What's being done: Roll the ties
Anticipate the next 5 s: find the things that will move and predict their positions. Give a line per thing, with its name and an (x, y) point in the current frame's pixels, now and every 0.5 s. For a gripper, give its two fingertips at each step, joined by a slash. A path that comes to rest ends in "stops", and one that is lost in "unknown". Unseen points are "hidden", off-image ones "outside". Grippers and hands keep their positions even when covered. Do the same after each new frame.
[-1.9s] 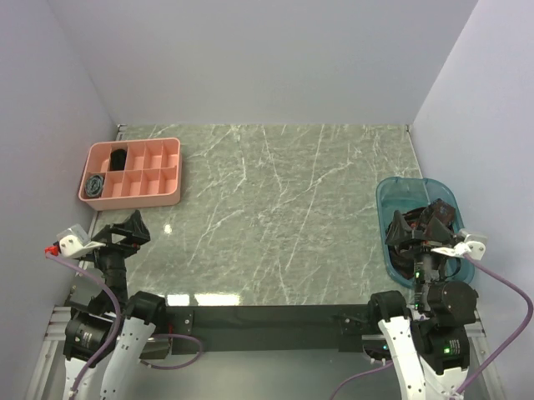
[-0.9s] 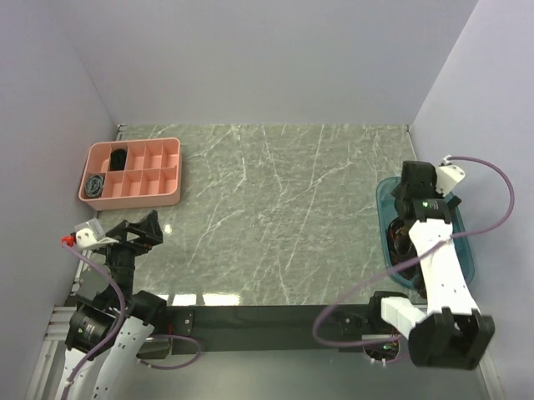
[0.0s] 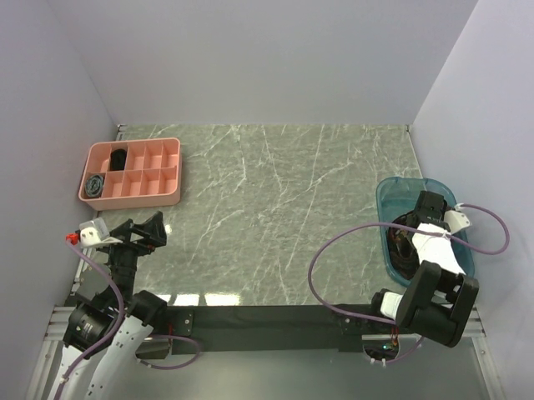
brown floral tie: (426, 227) (410, 195) (395, 164) (323, 160) (280, 204) (276, 208) (275, 208) (274, 207) (273, 206) (269, 207) (240, 215)
robot's left gripper: (131, 219)/(159, 211) (136, 218)/(164, 210) (137, 218)/(166, 210) (136, 218)/(165, 210) (148, 215)/(177, 210) (151, 215)/(180, 210) (151, 214)/(180, 209) (151, 214)/(180, 210) (151, 214)/(180, 210) (141, 214)/(170, 208) (129, 217)/(157, 207)
robot's right gripper: (416, 239)/(421, 249) (429, 227)/(429, 227) (412, 163)/(412, 163) (326, 146)/(326, 146) (286, 210)/(306, 207) (310, 207)/(324, 210) (309, 204)/(313, 205) (307, 206)/(313, 207) (315, 204)/(315, 204) (259, 167)/(259, 167) (188, 245)/(204, 231)

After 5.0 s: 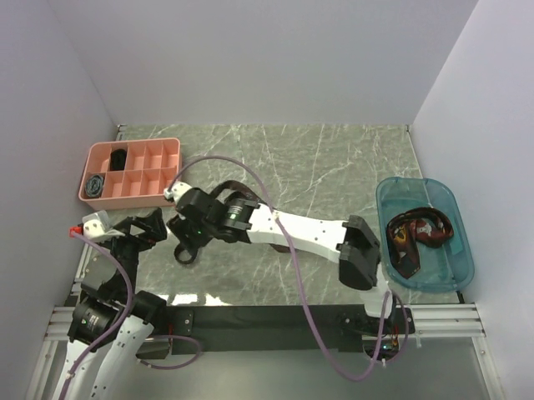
brown floral tie: (240, 215) (240, 217) (240, 216) (241, 214) (248, 207) (255, 204) (261, 205) (265, 203) (267, 200) (268, 198) (267, 195)
robot's left gripper: (129, 217)/(158, 207) (147, 212)/(174, 202) (169, 225)/(195, 214) (171, 225)/(196, 215) (170, 224)/(196, 214) (171, 223)/(197, 213) (170, 230)/(194, 215) (174, 237)/(197, 222) (176, 239)/(199, 223) (180, 238)/(199, 223) (186, 232)/(187, 231)
robot's right gripper: (185, 244)/(199, 231) (279, 228)/(301, 223) (284, 241)/(306, 235) (303, 223)/(303, 223) (326, 179)/(326, 179) (293, 213)/(302, 204) (309, 213)/(316, 213) (313, 217)/(317, 219) (324, 194)/(328, 197) (322, 195)/(327, 198) (319, 195)/(325, 198)

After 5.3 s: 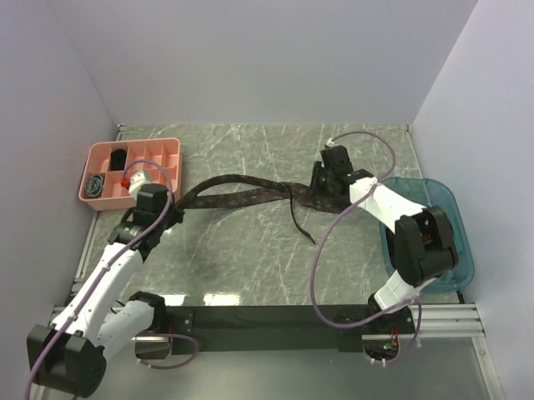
brown floral tie: (267, 194) (261, 198) (259, 198) (260, 201) (261, 204) (258, 205) (258, 205) (258, 205) (263, 203) (269, 200) (269, 200)
robot's left gripper: (178, 210)/(178, 210) (178, 219)/(178, 219) (173, 217)/(173, 217) (162, 218)/(162, 218) (154, 224)/(155, 223) (142, 231)/(146, 225) (129, 235)/(146, 212) (128, 226)/(146, 204) (132, 224)/(151, 203) (135, 223)/(154, 202) (137, 222)/(156, 202)
robot's right gripper: (309, 192)/(317, 193) (295, 220)/(306, 218) (304, 229)/(304, 229) (333, 181)/(333, 181) (325, 199)/(336, 200) (338, 190)/(349, 191) (310, 195)/(320, 197) (312, 201)/(317, 203) (329, 190)/(335, 193) (346, 176)/(352, 180) (324, 194)/(331, 201)

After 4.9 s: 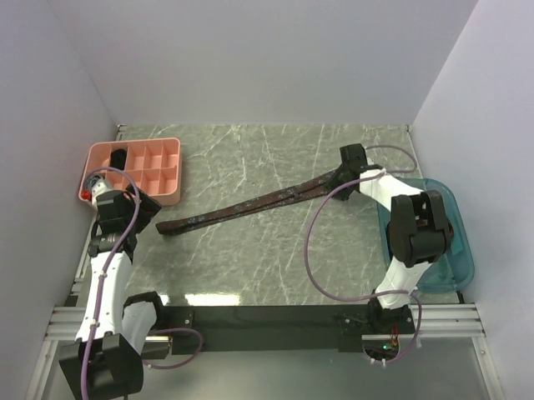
brown floral tie: (269, 200) (269, 200) (269, 200) (270, 199) (276, 195) (293, 189) (302, 185) (302, 185) (300, 186) stops
robot's left gripper: (137, 223)/(156, 202) (138, 222)/(157, 201) (139, 221)/(158, 201) (140, 221)/(159, 201) (141, 220)/(160, 201) (164, 229)/(181, 210) (193, 237)/(211, 219) (205, 229)/(222, 216) (208, 233)/(214, 229) (202, 240)/(204, 239) (203, 242)/(203, 242)
robot's right gripper: (326, 190)/(332, 195) (319, 190)/(325, 199) (315, 192)/(319, 200) (317, 192)/(318, 193) (325, 184)/(325, 184) (351, 163)/(351, 163) (345, 170)/(355, 179) (325, 180)/(338, 186) (325, 183)/(339, 189) (336, 169)/(342, 172) (292, 182)/(292, 182)

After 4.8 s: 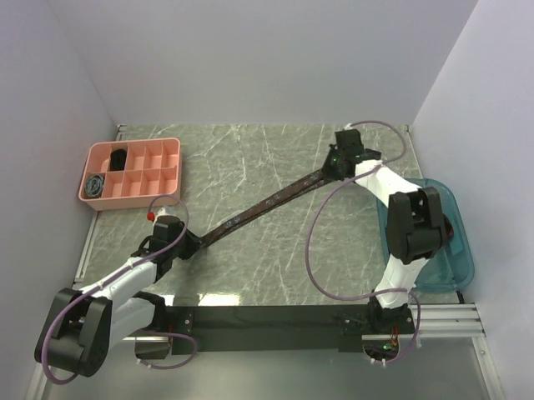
robot's left gripper: (204, 242)/(204, 241) (202, 243)/(203, 242) (200, 244)/(200, 243) (198, 243)/(198, 242) (198, 244)/(198, 244) (197, 244)/(197, 244) (192, 246)/(205, 233) (199, 242)/(203, 238) (198, 235)/(201, 232) (203, 228)/(205, 226) (214, 226)/(217, 224)
robot's right gripper: (319, 174)/(320, 174) (252, 198)/(253, 198) (236, 224)/(237, 224) (244, 225)/(244, 225) (211, 219)/(212, 219) (216, 233)/(217, 233) stops

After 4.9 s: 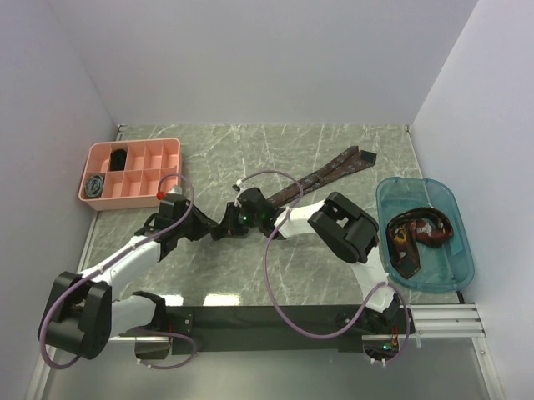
brown floral tie: (296, 188) (298, 188) (299, 188) (303, 186) (304, 185) stops
robot's left gripper: (214, 226)/(217, 224) (215, 226)/(218, 223) (216, 225)/(219, 222) (218, 225)/(220, 224) (219, 222)/(221, 221) (223, 221)/(225, 220) (228, 225)/(234, 222) (229, 225)/(236, 220) stops
robot's right gripper: (217, 233)/(217, 233) (219, 233)/(220, 233) (222, 233)/(223, 233) (227, 231)/(228, 232) (238, 224)/(239, 224) (241, 225)/(242, 225) (241, 223)/(247, 223) (238, 222)/(245, 222) (237, 226)/(243, 225) (236, 225)/(242, 225) (242, 223)/(242, 223)

